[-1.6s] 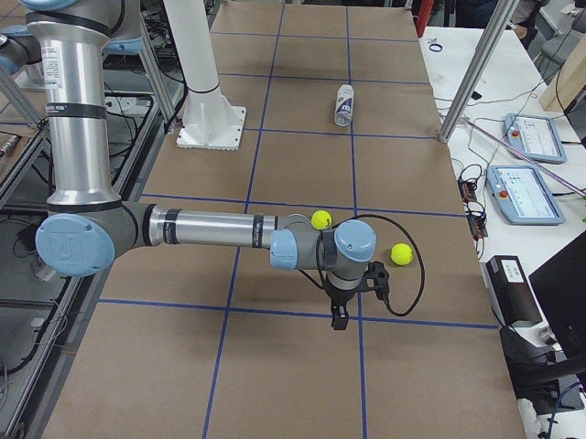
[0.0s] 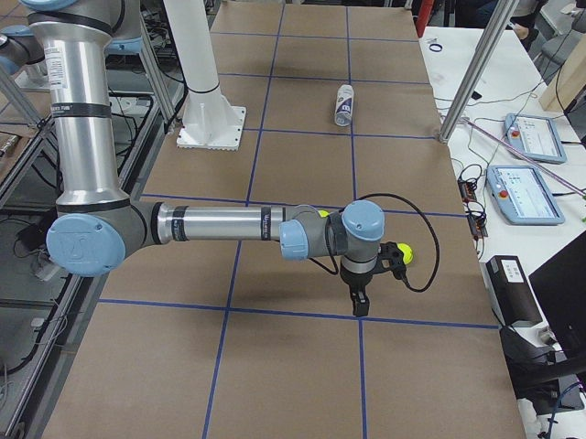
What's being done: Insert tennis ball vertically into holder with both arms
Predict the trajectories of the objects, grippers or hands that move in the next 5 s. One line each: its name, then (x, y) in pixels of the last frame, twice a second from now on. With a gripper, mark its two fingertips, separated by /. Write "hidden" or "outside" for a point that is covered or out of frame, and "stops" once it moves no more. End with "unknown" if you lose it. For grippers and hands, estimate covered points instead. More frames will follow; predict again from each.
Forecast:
robot's left gripper: outside outside outside (378, 4)/(363, 10) (384, 29)/(366, 37) (372, 62)/(353, 69) (362, 81)/(341, 84) (359, 97)/(339, 99) (355, 105)/(335, 107) (351, 110)/(331, 112) (351, 113)/(331, 115)

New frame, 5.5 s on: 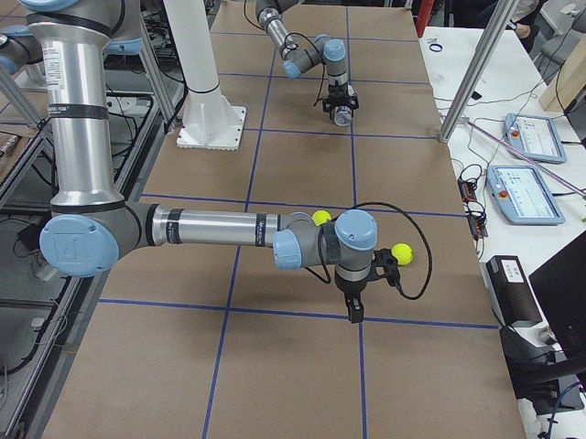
clear tennis ball can: (344, 105) (344, 105) (344, 105) (346, 104) (348, 103) (350, 102) (351, 98) (352, 94) (352, 96) (351, 102) (351, 108)
robot's left gripper: (351, 118)/(331, 120) (350, 120)/(331, 122) (350, 120)/(331, 122) (349, 121)/(333, 123) (359, 115)/(342, 119) (359, 108)/(341, 113) (355, 97)/(335, 101) (359, 78)/(339, 83) (376, 70)/(359, 76) (369, 85)/(354, 91) (363, 89)/(349, 93)

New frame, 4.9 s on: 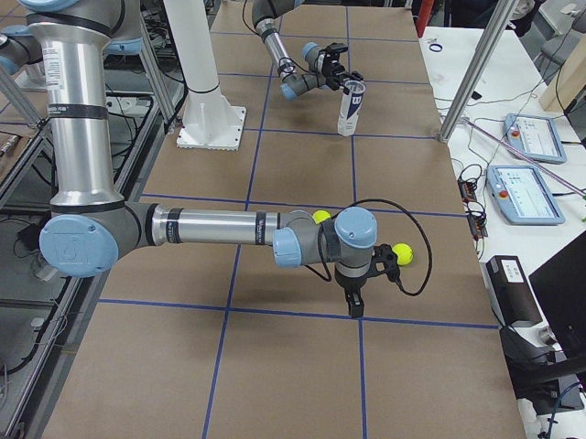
robot's left gripper: (364, 89)/(349, 94) (363, 91)/(350, 96) (363, 92)/(348, 98) (361, 93)/(346, 99) (361, 93)/(345, 99) (359, 95)/(342, 103) stops
robot's right gripper: (345, 282)/(353, 312) (345, 281)/(354, 312) (345, 280)/(354, 311) (345, 280)/(354, 311) (345, 280)/(354, 311) (345, 280)/(354, 310) (349, 271)/(356, 302) (354, 235)/(357, 263) (345, 209)/(344, 233) (331, 207)/(329, 228) (323, 213)/(322, 233)

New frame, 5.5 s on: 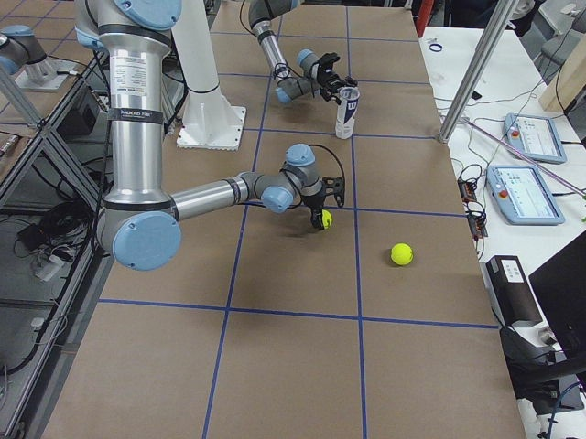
yellow tennis ball: (321, 219) (332, 182) (343, 145) (347, 112) (351, 80) (352, 76) (352, 81) (350, 97) (348, 113) (345, 129) (346, 130)
robot's right gripper: (323, 214)/(322, 228) (329, 196)/(329, 211) (342, 142)/(341, 156) (345, 96)/(342, 110) (351, 73)/(346, 86) (358, 73)/(353, 83) (354, 79)/(348, 89) (353, 82)/(348, 92) (354, 78)/(347, 91) (354, 77)/(347, 91) (356, 82)/(351, 97)

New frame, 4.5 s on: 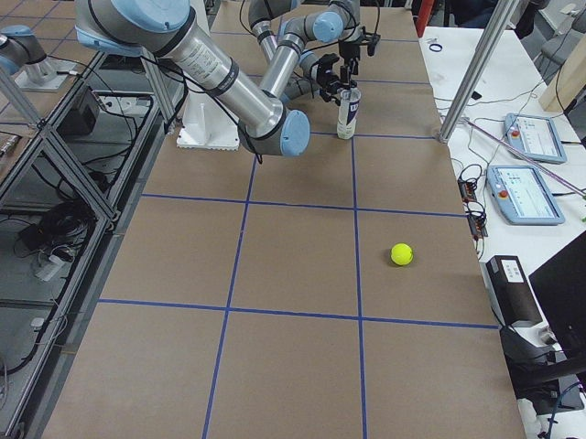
yellow tennis ball: (402, 254) (402, 254) (402, 254) (402, 254) (402, 254) (402, 254) (402, 254) (402, 254) (402, 254) (402, 241) (397, 192)
robot's right gripper: (354, 77)/(347, 91) (356, 83)/(351, 97) (374, 102)/(372, 119) (390, 151)/(393, 170) (404, 200)/(412, 221) (401, 234)/(410, 256) (401, 245)/(409, 267) (399, 241)/(408, 263) (397, 248)/(403, 266) (403, 240)/(407, 255) (406, 191)/(407, 206)

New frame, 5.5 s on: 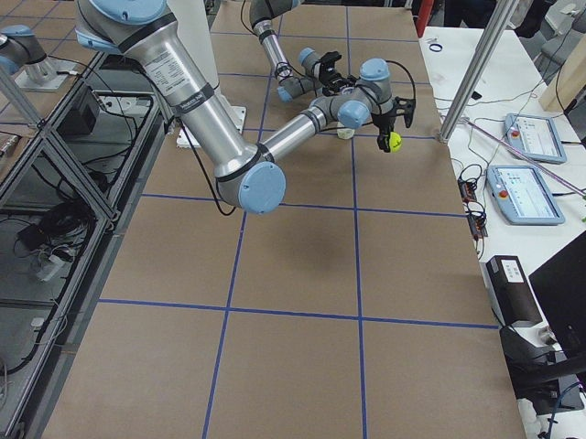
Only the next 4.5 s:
yellow tennis ball: (392, 142) (368, 99) (355, 81) (351, 88) (349, 104) (347, 116) stops
robot's left gripper: (360, 94)/(343, 103) (359, 95)/(342, 104) (359, 95)/(342, 104) (359, 95)/(342, 104) (359, 95)/(342, 104) (359, 95)/(343, 103) (361, 90)/(343, 99) (366, 77)/(348, 85) (385, 62)/(369, 73) (407, 37)/(394, 49)
robot's right gripper: (390, 136)/(386, 150) (366, 90)/(358, 101) (355, 80)/(347, 90) (355, 78)/(346, 92) (354, 77)/(345, 92) (354, 77)/(346, 92) (365, 81)/(361, 98) (392, 117)/(394, 135) (394, 194)/(403, 218) (377, 259)/(389, 288)

